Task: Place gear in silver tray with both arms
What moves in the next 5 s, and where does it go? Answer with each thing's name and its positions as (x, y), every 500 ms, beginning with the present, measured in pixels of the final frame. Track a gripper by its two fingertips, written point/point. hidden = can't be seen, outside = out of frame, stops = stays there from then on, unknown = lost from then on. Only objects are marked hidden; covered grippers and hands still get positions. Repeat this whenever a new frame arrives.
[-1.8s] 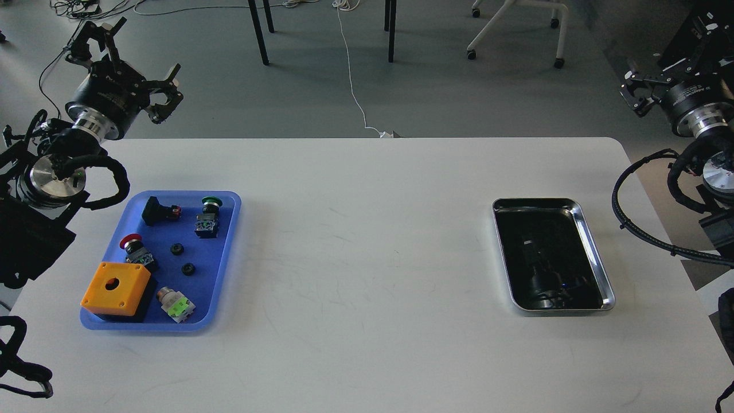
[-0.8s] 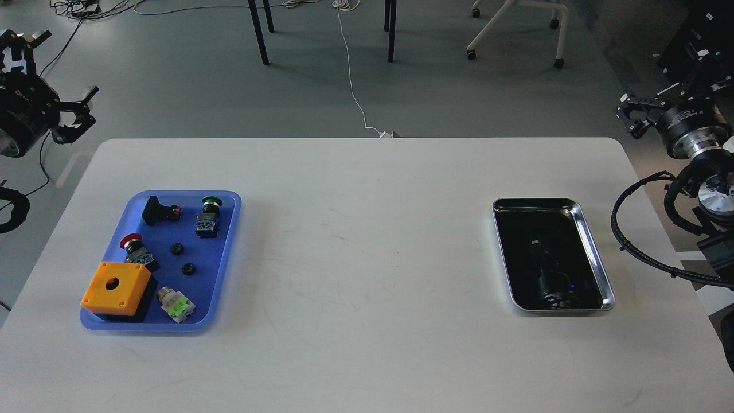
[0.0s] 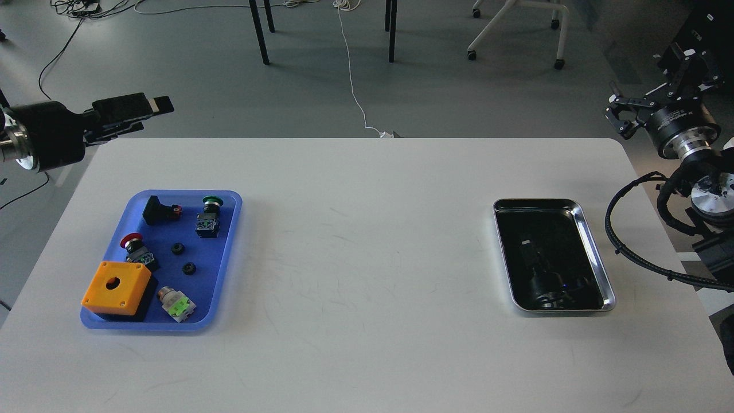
small black gear: (177, 249) (177, 249) (177, 249) hidden (177, 249) (177, 249) (177, 249) (177, 249) (180, 250) (181, 221) (284, 181)
robot's left gripper: (171, 108)/(143, 124) (205, 197)/(173, 178) (213, 227)/(186, 208) (194, 239)/(171, 226) (183, 248)/(163, 237) (186, 248)/(166, 239) (191, 249)/(171, 239) (192, 251)/(173, 241) (190, 251)/(180, 246) (192, 232)/(183, 227) (266, 168)/(259, 161)
robot's right gripper: (671, 46)/(615, 81) (676, 45)/(619, 81) (679, 46)/(622, 81) (672, 41)/(615, 77) (673, 40)/(616, 76) (670, 39)/(613, 75) (670, 36)/(613, 73) (670, 27)/(611, 64) (671, 27)/(612, 64) (672, 26)/(613, 63) (679, 20)/(619, 58)

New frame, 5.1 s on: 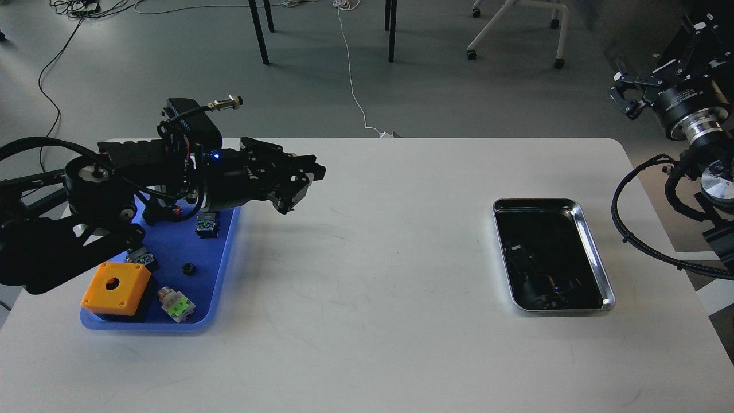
small black gear: (315, 172) (428, 225) (435, 264) (420, 271) stops
robot's left gripper: (318, 171)/(311, 163) (437, 216)/(430, 208) (440, 268)/(434, 260) (427, 275)/(418, 263) (447, 241)/(414, 213) (315, 24)/(308, 64) outside/(151, 46) (71, 10)/(126, 59) (51, 6)/(109, 56) stops
robot's right gripper: (680, 20)/(619, 57) (685, 19)/(624, 57) (699, 21)/(637, 59) (700, 22)/(638, 60) (703, 19)/(641, 58) outside outside/(455, 28) (338, 188)/(380, 176) (410, 265)/(436, 235) (421, 283)/(441, 260) (422, 271)/(441, 251)

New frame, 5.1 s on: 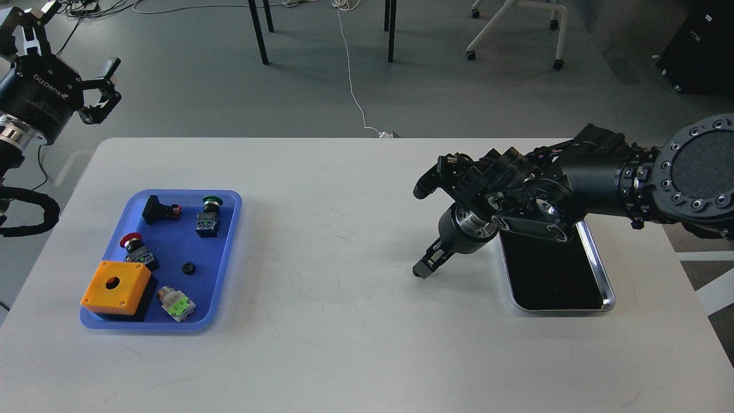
small black gear: (417, 271) hidden hidden hidden hidden (417, 271) (419, 270) (410, 257) (497, 236) (542, 266) (550, 283)
robot's right gripper: (421, 271)/(441, 251) (414, 272)/(432, 254) (412, 276)/(430, 259) (414, 277)/(428, 263) (415, 278)/(428, 267) (418, 274)/(426, 267) (421, 272)/(425, 268) (409, 255)/(413, 251) (500, 234)/(504, 230) (548, 268)/(553, 264) (552, 287)/(560, 280)

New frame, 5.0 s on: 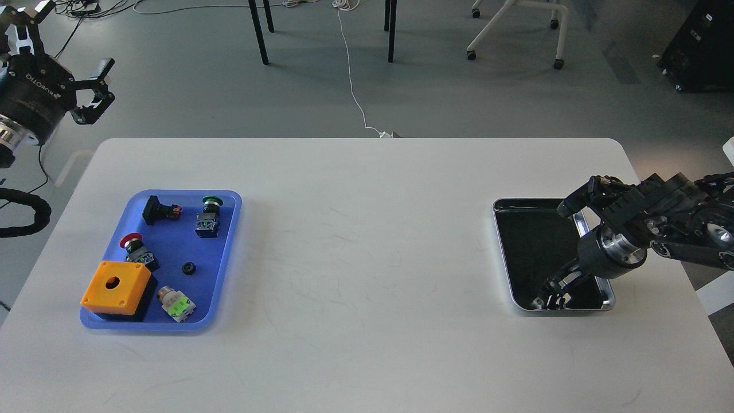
robot's left gripper: (48, 8)/(104, 59) (47, 4)/(104, 55) outside/(109, 28) (216, 31)/(211, 70) (272, 175)/(242, 165) (219, 262)/(200, 238) (197, 269)/(185, 252) (200, 275)/(190, 259) (204, 275)/(195, 262) (200, 275)/(189, 258) (196, 278)/(186, 262)
robot's right gripper: (551, 288)/(560, 280) (544, 288)/(565, 272) (485, 160)/(519, 157) (456, 33)/(464, 73) (554, 12)/(514, 60) (574, 44)/(526, 85) (566, 41)/(518, 83) (563, 45)/(517, 87) stops

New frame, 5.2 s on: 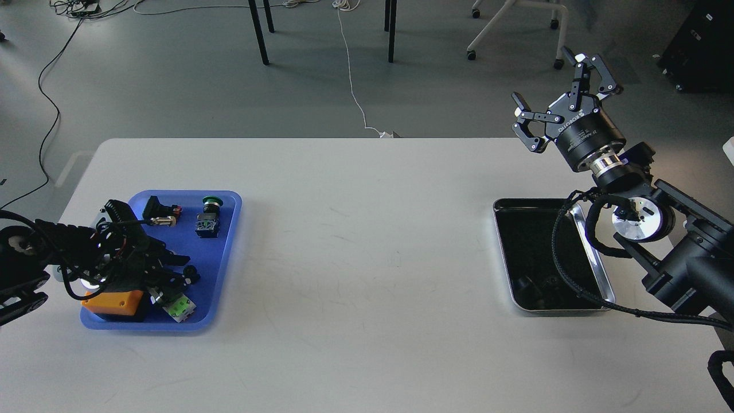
small black gear: (188, 268) (189, 268) (203, 233) (286, 212) (375, 235) (408, 258) (414, 270) (413, 270) hidden (417, 268) (417, 268)
robot's left gripper: (196, 282)/(186, 267) (194, 279)/(190, 272) (196, 241)/(192, 235) (284, 204)/(281, 197) (392, 239)/(389, 231) (417, 268)/(413, 260) (416, 279)/(411, 270) (420, 283)/(407, 257) (443, 229)/(420, 203) (312, 26)/(296, 58) outside/(212, 17)
robot's right gripper: (562, 50)/(516, 91) (562, 50)/(517, 91) (562, 49)/(516, 90) (582, 50)/(534, 91) (643, 91)/(590, 131) (648, 107)/(597, 147) (650, 105)/(598, 146) (646, 104)/(594, 145) (643, 91)/(590, 134) (547, 60)/(528, 113) (397, 170)/(430, 183)

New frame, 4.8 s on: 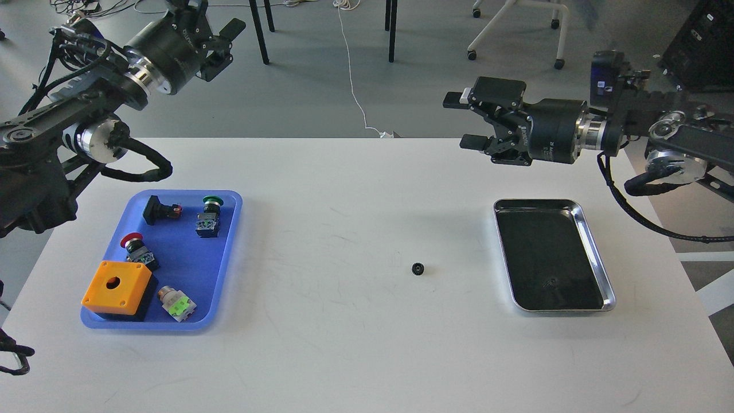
small black gear: (417, 268) (417, 268) (417, 268) (417, 268) (417, 268) (417, 268) (420, 266) (468, 254) (537, 237) (565, 235) (550, 245)
robot's left gripper: outside/(232, 21) outside/(190, 17) outside/(171, 12) outside/(159, 9) outside/(156, 8) outside/(155, 12) outside/(154, 11) outside/(147, 9) outside/(148, 8) outside/(157, 11) outside/(161, 13)
robot's right gripper: (438, 109)/(457, 144) (373, 244)/(409, 230) (400, 257)/(428, 239) (406, 273)/(426, 260) (409, 270)/(423, 260) (416, 273)/(427, 264) (418, 268)/(425, 263) (410, 240)/(417, 234) (531, 223)/(539, 218) (560, 240)/(569, 234) (547, 247)/(580, 232)

